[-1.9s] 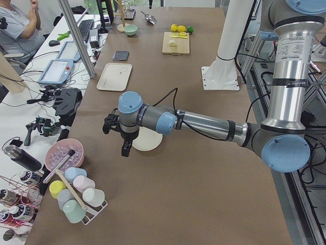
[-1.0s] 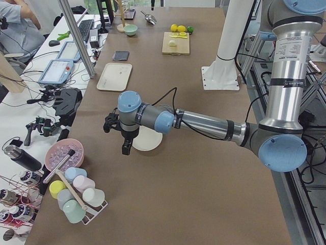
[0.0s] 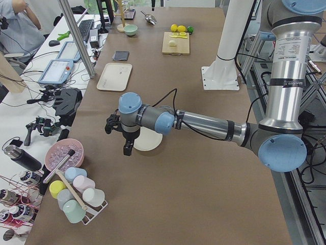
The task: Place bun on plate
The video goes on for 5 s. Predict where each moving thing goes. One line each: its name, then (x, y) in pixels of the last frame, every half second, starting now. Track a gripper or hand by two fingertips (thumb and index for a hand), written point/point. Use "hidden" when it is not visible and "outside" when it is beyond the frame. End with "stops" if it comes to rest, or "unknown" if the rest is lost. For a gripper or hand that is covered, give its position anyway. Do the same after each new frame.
round cream plate: (147, 139) (147, 139) (147, 139) (147, 139) (147, 139) (147, 137) (147, 135) (146, 132) (145, 129) (145, 121) (151, 96)
hand on the left: (24, 5)/(28, 5) (20, 3)/(20, 2) (17, 2)/(15, 0) outside (38, 15)/(41, 18) (41, 24)/(45, 26) (45, 33)/(49, 35) (44, 35)/(48, 37) (44, 37)/(47, 39) (42, 35)/(45, 38) (35, 24)/(38, 26)
hand on the right: outside outside (18, 2)/(15, 0) (17, 2)/(14, 0) (17, 2)/(14, 0) (17, 2)/(14, 0) (16, 2)/(14, 0) (16, 2)/(14, 0) (17, 2)/(14, 0) (19, 6)/(17, 4) (30, 21)/(31, 22)
robot's left gripper: (129, 154)/(134, 139) (132, 152)/(135, 137) (133, 154)/(135, 140) (135, 156)/(137, 142) (137, 155)/(140, 142) (138, 158)/(141, 147) (139, 157)/(141, 148) (140, 155)/(142, 149) (141, 150)/(141, 149) (140, 128)/(140, 127) (149, 98)/(149, 97)
robot's right gripper: (153, 10)/(153, 6) (153, 10)/(153, 6) (153, 10)/(153, 6) (153, 10)/(153, 6) (153, 10)/(153, 6) (153, 10)/(152, 6) (153, 10)/(153, 6) (154, 10)/(153, 6) (153, 10)/(153, 6) (151, 10)/(151, 6) (146, 16)/(146, 13)

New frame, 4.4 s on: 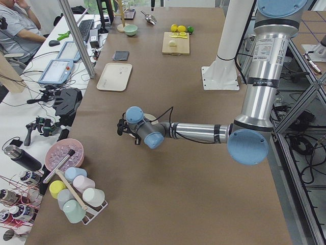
round cream plate: (144, 126) (150, 101) (156, 77) (158, 76) (160, 75) stops
pale bun: (172, 43) (172, 43) (172, 43) (172, 43) (172, 43) (172, 43) (172, 43) (172, 43) (170, 47) (165, 60) (164, 68)
hand on the left: (43, 38)/(46, 40) (36, 26)/(40, 28) (30, 15)/(34, 17) (32, 19)/(37, 21) (35, 23)/(39, 25) (37, 25)/(41, 27) stops
hand on the right: (17, 3)/(14, 1) (28, 18)/(28, 19) (39, 33)/(41, 35) stops
robot's left gripper: (140, 133)/(140, 133) (147, 102)/(147, 102) (157, 86)/(157, 86) (162, 84)/(162, 84) (162, 83)/(162, 82) (162, 84)/(162, 80) (161, 86)/(161, 77) (160, 86)/(159, 77) (152, 91)/(152, 81) (147, 103)/(147, 93) (146, 106)/(146, 96)
robot's right gripper: (152, 10)/(151, 6) (147, 14)/(147, 10) (148, 23)/(148, 20) (156, 32)/(156, 29) (164, 39)/(163, 35) (168, 41)/(167, 37) (171, 42)/(170, 39) (173, 43)/(172, 42) (169, 49)/(169, 48) (165, 60)/(165, 59) (161, 69)/(161, 68)

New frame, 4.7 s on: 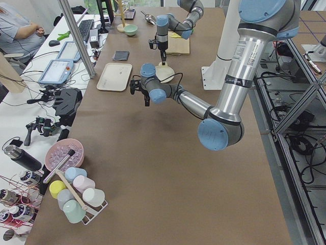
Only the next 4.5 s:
pale bun: (164, 64) (164, 70) (164, 75) stops
green-handled reacher tool: (71, 28) (71, 28) (71, 28) (71, 28) (71, 28) (71, 28) (71, 28) (71, 28) (67, 24) (62, 19)
hand on the left: (37, 25)/(41, 27) (37, 25)/(41, 27) (37, 25)/(41, 27) (36, 25)/(41, 27) (36, 25)/(41, 27) (36, 24)/(40, 26) (30, 16)/(35, 14) (55, 35)/(60, 35) (52, 32)/(57, 33) (43, 23)/(48, 26)
robot's left gripper: (147, 106)/(147, 95) (146, 106)/(146, 96) (146, 107)/(146, 96) (146, 108)/(146, 97) (136, 112)/(137, 101) (122, 138)/(126, 124) (125, 171)/(132, 155) (130, 178)/(136, 160) stops
robot's right gripper: (163, 64)/(163, 64) (161, 71)/(161, 70) (164, 74)/(164, 73) (163, 75)/(162, 70) (149, 56)/(149, 50) (143, 25)/(143, 21) (149, 11)/(148, 6) (152, 8)/(150, 4) stops

